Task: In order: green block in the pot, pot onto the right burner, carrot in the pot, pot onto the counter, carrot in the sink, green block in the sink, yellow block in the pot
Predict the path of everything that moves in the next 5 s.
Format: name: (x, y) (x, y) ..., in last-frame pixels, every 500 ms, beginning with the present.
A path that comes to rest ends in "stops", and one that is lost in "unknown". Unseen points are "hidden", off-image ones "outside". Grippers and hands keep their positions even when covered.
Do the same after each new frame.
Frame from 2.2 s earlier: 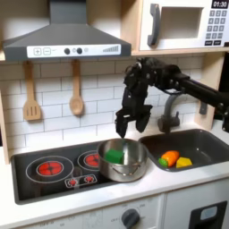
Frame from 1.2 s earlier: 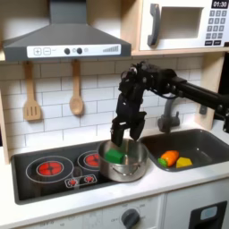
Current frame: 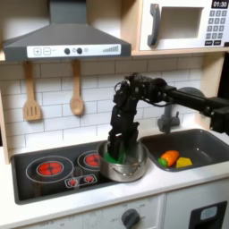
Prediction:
green block: (114, 157) (115, 157) (116, 158) (117, 154) (118, 151) (122, 145) (136, 134) (151, 125) (169, 123) (175, 129) (175, 138)
gripper: (120, 148) (118, 152) (118, 156) (116, 159) (118, 154) (122, 141) (135, 128) (153, 121) (169, 120) (177, 125) (174, 136)

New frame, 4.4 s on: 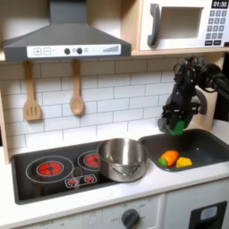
green block: (175, 127) (175, 136) (175, 145) (174, 154) (171, 163) (170, 167) stops
gripper: (177, 124) (175, 133) (175, 145) (175, 150) (176, 152) (181, 154) (188, 156) (187, 163) (185, 165) (182, 163) (181, 162)

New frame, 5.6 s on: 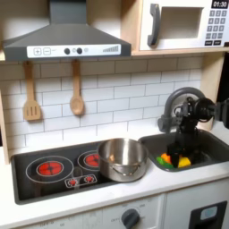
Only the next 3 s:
yellow block: (182, 163) (179, 154) (176, 138) (170, 124) (154, 120) (135, 122) (127, 126)
gripper: (181, 162) (177, 151) (176, 133) (171, 116) (155, 113) (135, 115) (125, 122)

